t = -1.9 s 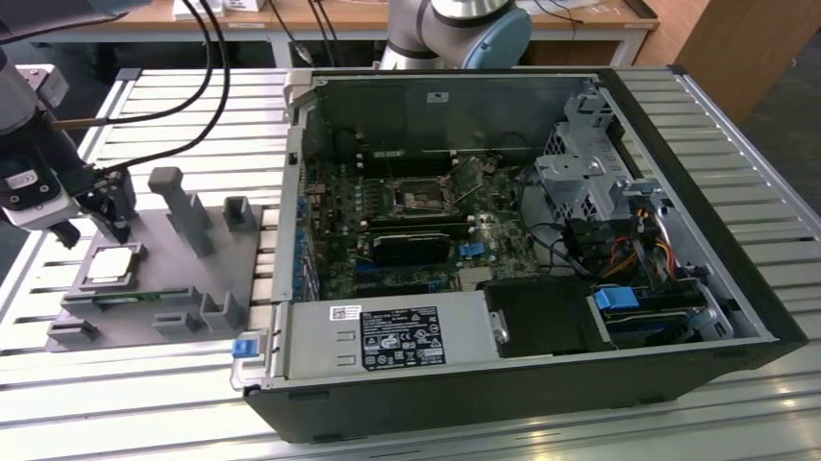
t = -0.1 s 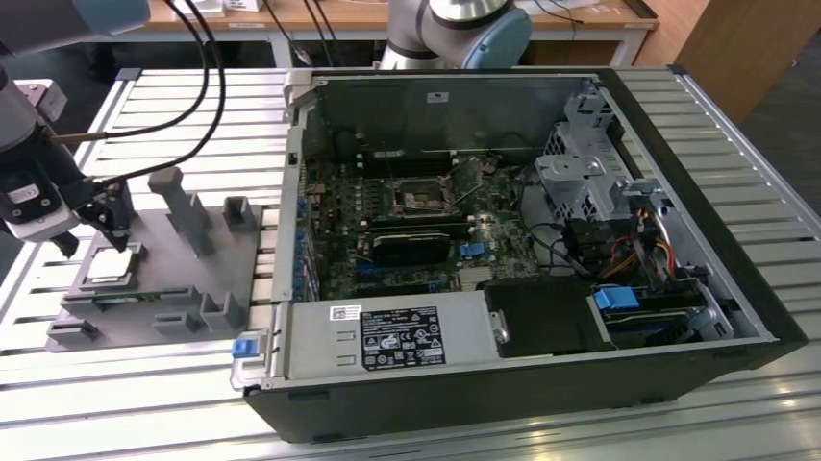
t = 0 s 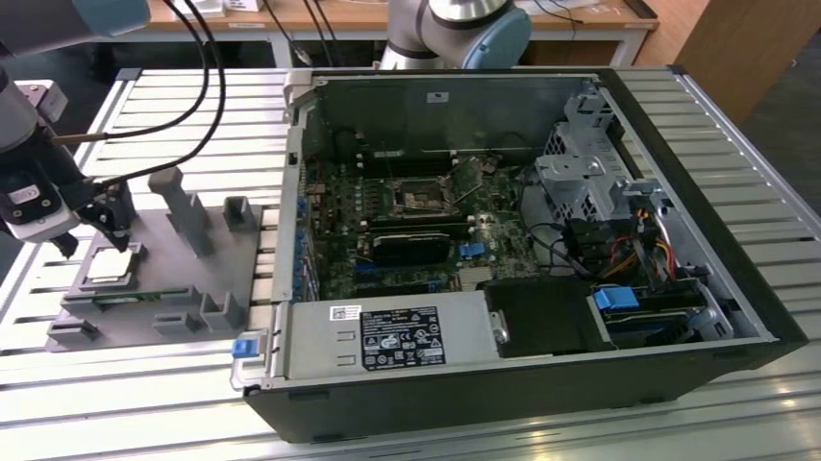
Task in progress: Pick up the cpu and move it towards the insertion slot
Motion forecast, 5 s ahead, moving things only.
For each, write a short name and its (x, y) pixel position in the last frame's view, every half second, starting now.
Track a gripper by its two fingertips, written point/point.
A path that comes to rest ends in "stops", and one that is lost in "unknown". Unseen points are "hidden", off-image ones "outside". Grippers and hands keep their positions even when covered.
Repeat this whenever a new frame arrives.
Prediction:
gripper: (121, 246)/(74, 250) (124, 247)/(72, 251) (126, 250)/(75, 254) (128, 252)/(77, 257) (130, 255)/(79, 260) (131, 257)/(81, 261) (132, 258)/(83, 263) (133, 260)/(84, 264) (134, 260)/(84, 265) (130, 262)/(91, 265) (130, 262)/(91, 266)

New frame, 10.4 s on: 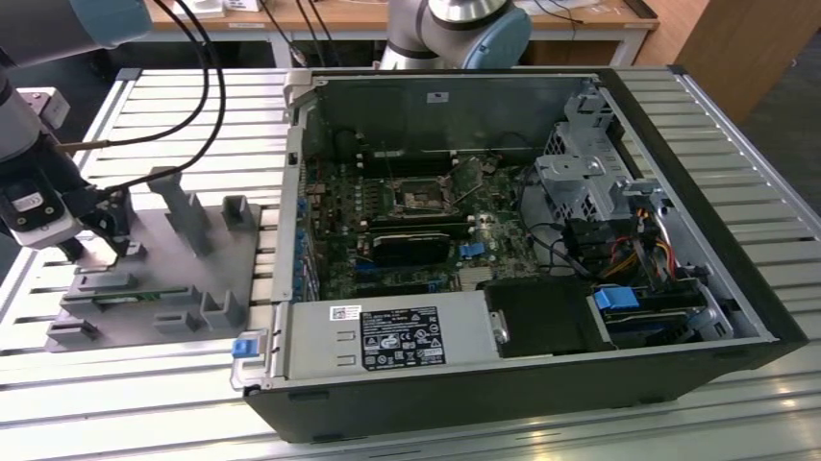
square silver CPU: (96, 254) (95, 253) (95, 252) (93, 250) (91, 248) (90, 246) (89, 245) (87, 243) stops
gripper: (119, 251)/(79, 254) (119, 250)/(79, 253) (117, 248)/(77, 252) (116, 247)/(75, 250) (115, 245)/(74, 248) (113, 243)/(72, 247) (112, 242)/(71, 245) (111, 241)/(70, 244) stops

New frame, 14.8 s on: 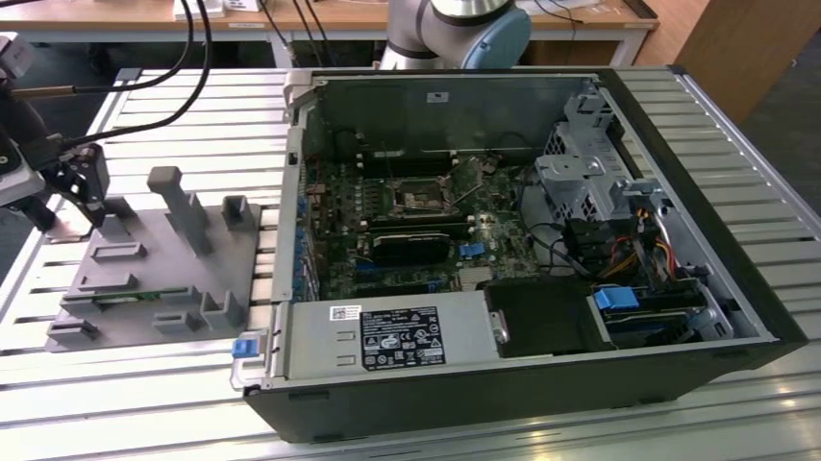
square silver CPU: (69, 223) (68, 222) (67, 220) (64, 216) (59, 212) (55, 207) (50, 203) (46, 200) (44, 197) (40, 194) (36, 190)
gripper: (95, 220)/(51, 223) (94, 219)/(50, 223) (93, 218)/(48, 221) (89, 214)/(44, 217) (85, 209)/(39, 212) (81, 203)/(34, 206) (77, 199)/(29, 202) (74, 195)/(26, 198) (72, 192)/(23, 195) (69, 188)/(20, 191) (66, 185)/(17, 188)

